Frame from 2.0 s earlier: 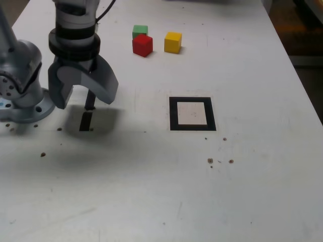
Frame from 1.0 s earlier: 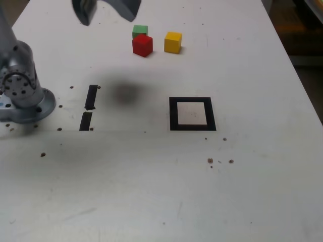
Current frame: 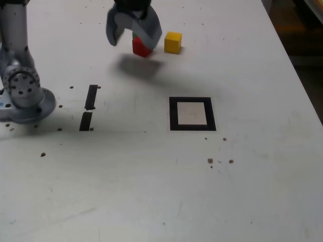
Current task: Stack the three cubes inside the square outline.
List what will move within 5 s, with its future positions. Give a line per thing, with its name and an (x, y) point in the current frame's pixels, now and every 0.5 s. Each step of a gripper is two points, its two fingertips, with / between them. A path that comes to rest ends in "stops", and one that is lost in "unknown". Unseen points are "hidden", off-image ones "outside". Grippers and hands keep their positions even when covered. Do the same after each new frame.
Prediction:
red cube: (142, 45) (142, 45) (137, 46) (149, 55) (161, 64) (188, 90) (188, 106) (191, 108) stops
gripper: (153, 56)/(120, 42) (154, 62)/(126, 50) (144, 53)/(128, 47) (134, 42)/(129, 41) (147, 58)/(142, 56) (183, 98)/(177, 97) (185, 109)/(179, 108) (218, 114)/(174, 107) (204, 31)/(159, 30) (185, 31)/(150, 21) (180, 45)/(154, 36)

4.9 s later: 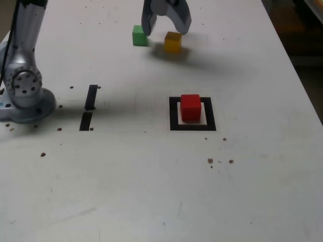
yellow cube: (173, 43) (173, 40) (174, 26) (171, 42) (175, 71) (190, 85) (192, 91) (193, 93) stops
gripper: (181, 44)/(153, 34) (175, 52)/(163, 47) (181, 24)/(175, 22) (174, 58)/(166, 56) (173, 78)/(165, 77) (187, 92)/(180, 91) (204, 100)/(181, 97) (218, 99)/(176, 93) (170, 31)/(124, 25) (167, 19)/(130, 12) (143, 30)/(111, 21)

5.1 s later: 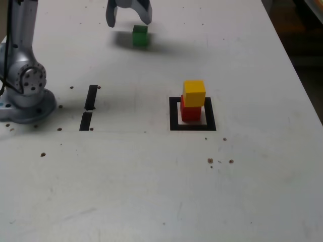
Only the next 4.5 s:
green cube: (140, 35) (138, 36) (140, 36) (147, 6) (186, 66) (187, 71) (193, 77) stops
gripper: (145, 33)/(114, 24) (147, 44)/(124, 37) (139, 43)/(134, 41) (148, 11)/(142, 9) (183, 76)/(176, 74) (180, 76)/(174, 75) (188, 81)/(180, 80) (217, 86)/(176, 79) (212, 49)/(161, 44) (154, 41)/(106, 38)

